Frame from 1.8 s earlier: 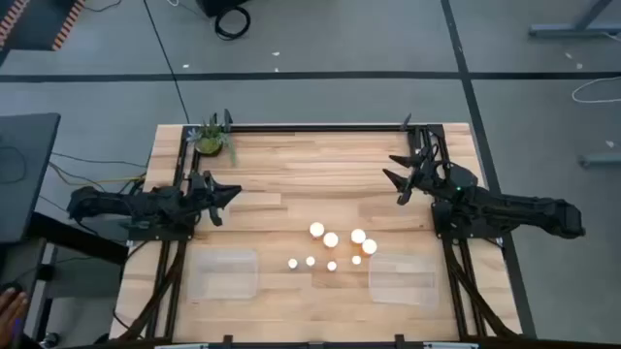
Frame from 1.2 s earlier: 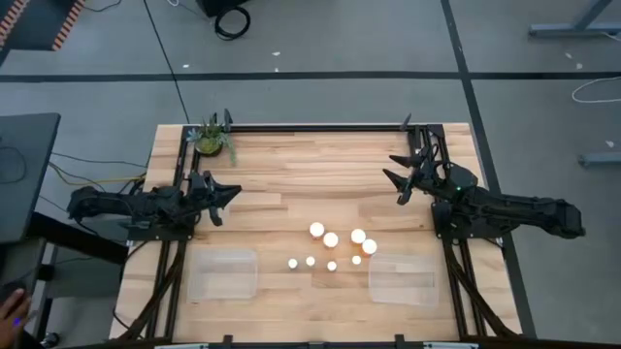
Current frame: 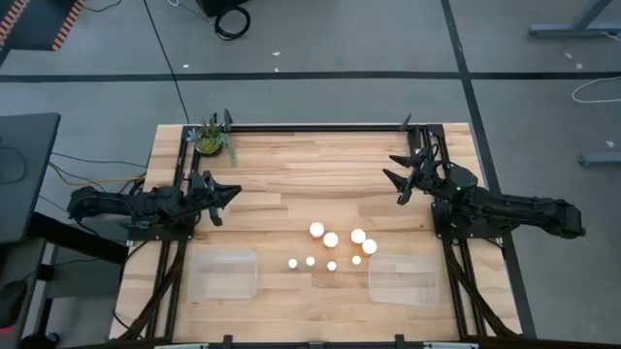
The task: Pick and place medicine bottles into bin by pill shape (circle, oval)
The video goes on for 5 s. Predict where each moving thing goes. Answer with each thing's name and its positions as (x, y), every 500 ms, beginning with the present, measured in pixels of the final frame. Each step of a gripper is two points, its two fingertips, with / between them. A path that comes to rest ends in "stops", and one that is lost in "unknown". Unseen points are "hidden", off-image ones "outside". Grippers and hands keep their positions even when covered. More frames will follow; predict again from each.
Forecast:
robot's left gripper: (241, 187)/(242, 188) (241, 187)/(242, 188) (241, 187)/(242, 188) (241, 187)/(242, 188) (241, 187)/(242, 189) (241, 187)/(242, 188) (241, 186)/(241, 187) (244, 194)/(244, 195) (254, 207)/(254, 209) (271, 219)/(271, 222) (285, 231)/(286, 234)

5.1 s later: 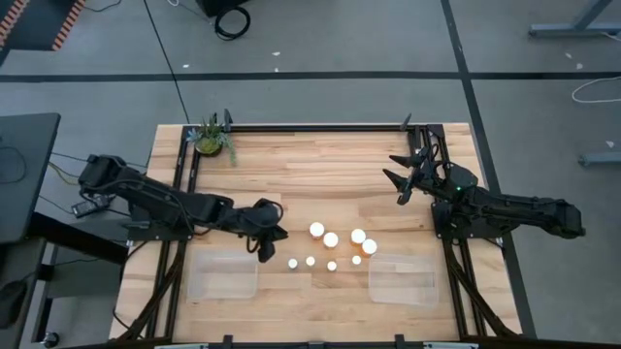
robot's left gripper: (288, 234)/(289, 237) (289, 249)/(291, 254) (289, 255)/(295, 266) (294, 252)/(302, 264) (295, 253)/(302, 266) (296, 255)/(301, 269) (293, 259)/(297, 273) (292, 259)/(296, 273) (292, 260)/(295, 271) (293, 263)/(295, 270) (291, 267)/(293, 274)

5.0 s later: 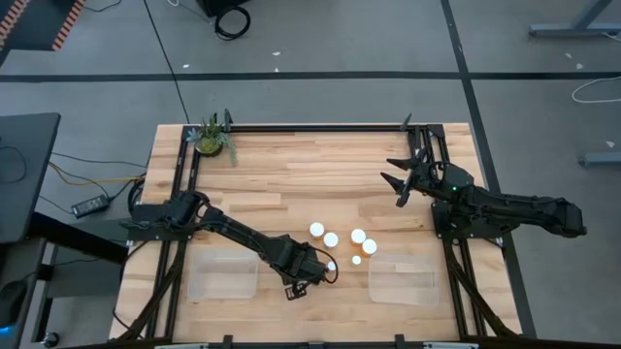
robot's left gripper: (291, 267)/(293, 274) (280, 277)/(282, 285) (258, 279)/(261, 286) (244, 280)/(247, 287) (228, 265)/(231, 272) (212, 265)/(218, 270) (211, 272)/(218, 275) (211, 272)/(219, 276) (208, 271)/(221, 278) (206, 267)/(220, 274) (222, 259)/(234, 267)

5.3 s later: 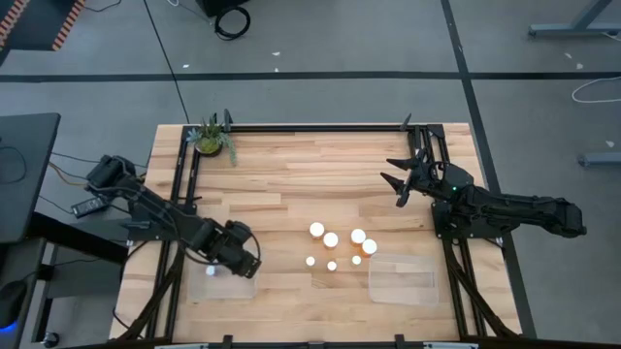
robot's left gripper: (239, 256)/(250, 263) (258, 246)/(266, 253) (282, 246)/(290, 255) (299, 246)/(306, 256) (316, 247)/(321, 259) (318, 250)/(322, 267) (315, 251)/(317, 267) (313, 256)/(314, 266) (312, 258)/(314, 267) (295, 270)/(298, 279) (273, 269)/(277, 278)

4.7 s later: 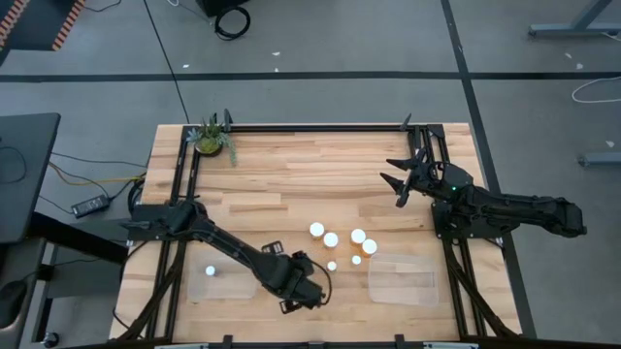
robot's left gripper: (283, 272)/(286, 280) (266, 265)/(270, 273) (261, 269)/(266, 277) (254, 266)/(259, 274) (235, 264)/(241, 271) (238, 269)/(243, 276) (243, 272)/(249, 279) (243, 272)/(250, 280) (239, 265)/(249, 276) (255, 257)/(263, 267) (301, 248)/(307, 259)

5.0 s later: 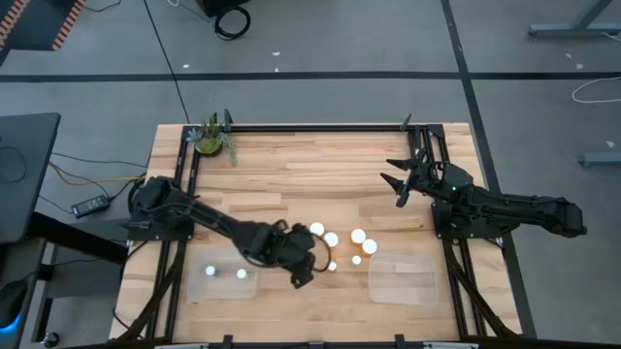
robot's left gripper: (301, 248)/(307, 259) (328, 251)/(331, 264) (340, 256)/(342, 269) (337, 259)/(339, 272) (335, 262)/(336, 273) (333, 266)/(334, 275) (310, 279)/(313, 288) (283, 284)/(286, 290) (281, 282)/(286, 293) (274, 281)/(279, 294) (270, 282)/(274, 294)

